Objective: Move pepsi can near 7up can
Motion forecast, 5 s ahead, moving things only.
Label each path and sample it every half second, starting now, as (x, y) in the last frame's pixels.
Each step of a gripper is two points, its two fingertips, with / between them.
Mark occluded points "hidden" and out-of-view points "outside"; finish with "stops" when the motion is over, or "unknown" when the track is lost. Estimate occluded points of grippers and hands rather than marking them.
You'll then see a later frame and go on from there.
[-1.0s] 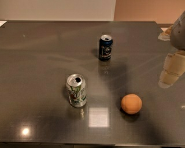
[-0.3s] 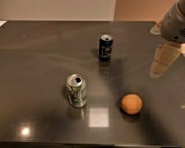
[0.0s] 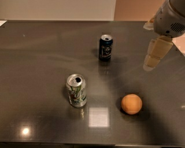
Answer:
robot gripper: (147, 69)/(145, 27) (138, 62)/(137, 23) (129, 57)/(130, 22) (120, 53)/(123, 22) (111, 50)/(117, 22) (107, 49)/(113, 24) (103, 50)/(109, 27) (103, 51)/(107, 31) (103, 49)/(106, 38) stops

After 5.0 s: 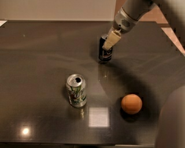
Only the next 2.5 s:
dark blue Pepsi can: (106, 47) (101, 59) (96, 70) (92, 78) (91, 81) (91, 81)
robot gripper: (105, 49)/(106, 37) (101, 61)/(100, 48) (96, 73)/(93, 58) (94, 82)/(89, 65) (93, 85)/(87, 68) (94, 85)/(88, 68)

